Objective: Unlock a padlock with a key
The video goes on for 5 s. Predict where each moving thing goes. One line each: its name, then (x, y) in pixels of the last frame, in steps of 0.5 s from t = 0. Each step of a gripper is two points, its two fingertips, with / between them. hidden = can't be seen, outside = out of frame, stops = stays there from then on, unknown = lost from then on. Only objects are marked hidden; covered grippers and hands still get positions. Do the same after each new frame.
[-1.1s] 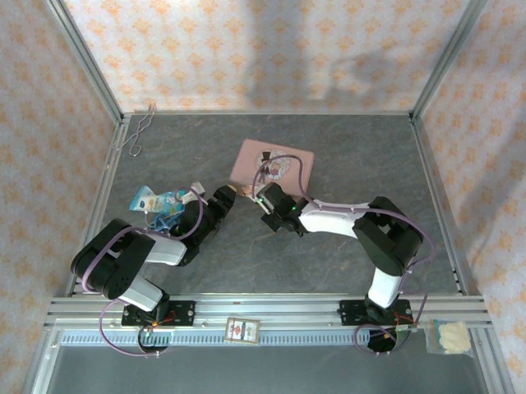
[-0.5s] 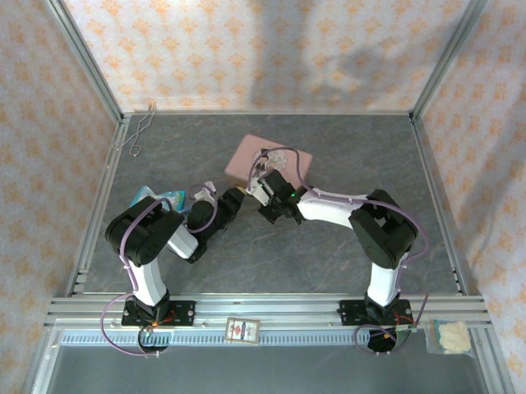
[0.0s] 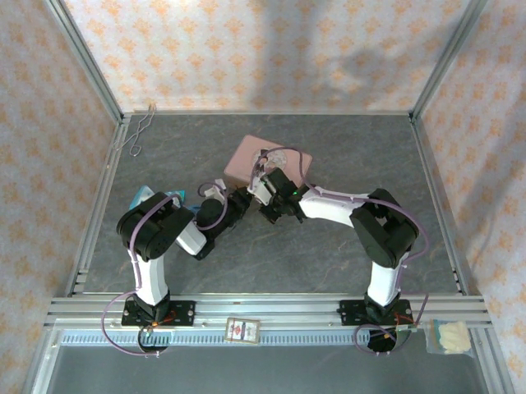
small key: hidden hidden hidden hidden hidden (266, 209) (266, 210) (265, 210) (264, 208) (261, 207) (256, 204)
robot's left gripper: (256, 193)/(258, 189) (257, 194)/(258, 191) (252, 199)/(256, 193) (257, 194)/(259, 192) (260, 192)/(260, 192) (259, 191)/(259, 191) (259, 192)/(259, 192) (257, 194)/(257, 194) (251, 190)/(251, 190) (242, 188)/(242, 188) (241, 187)/(241, 187)
robot's right gripper: (261, 207)/(261, 207) (262, 209)/(262, 209) (259, 208)/(259, 208) (259, 208)/(259, 208) (252, 211)/(262, 196) (270, 183)/(290, 179) (285, 179)/(305, 181) (290, 181)/(308, 187) (292, 181)/(310, 187) (300, 176)/(316, 184) (303, 176)/(322, 182)

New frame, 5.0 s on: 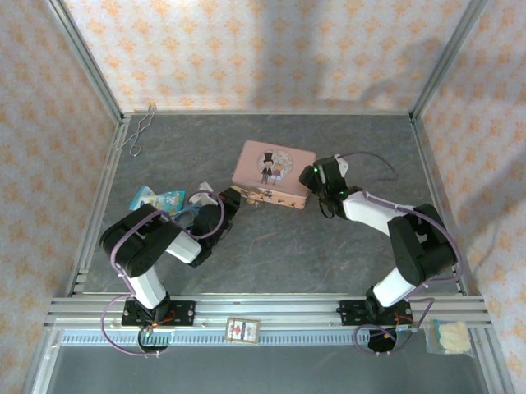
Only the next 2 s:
brass padlock: (251, 199) (258, 229) (264, 244) stops
small key: (256, 204) (262, 236) (268, 252) stops
robot's left gripper: (241, 187)/(241, 187) (258, 213)/(258, 213) (267, 227)/(272, 225) (227, 183)/(247, 177) (146, 178)/(175, 165)
robot's right gripper: (303, 176)/(322, 182) (312, 161)/(341, 167) (321, 164)/(350, 171) (359, 171)/(388, 178) (360, 178)/(389, 185)

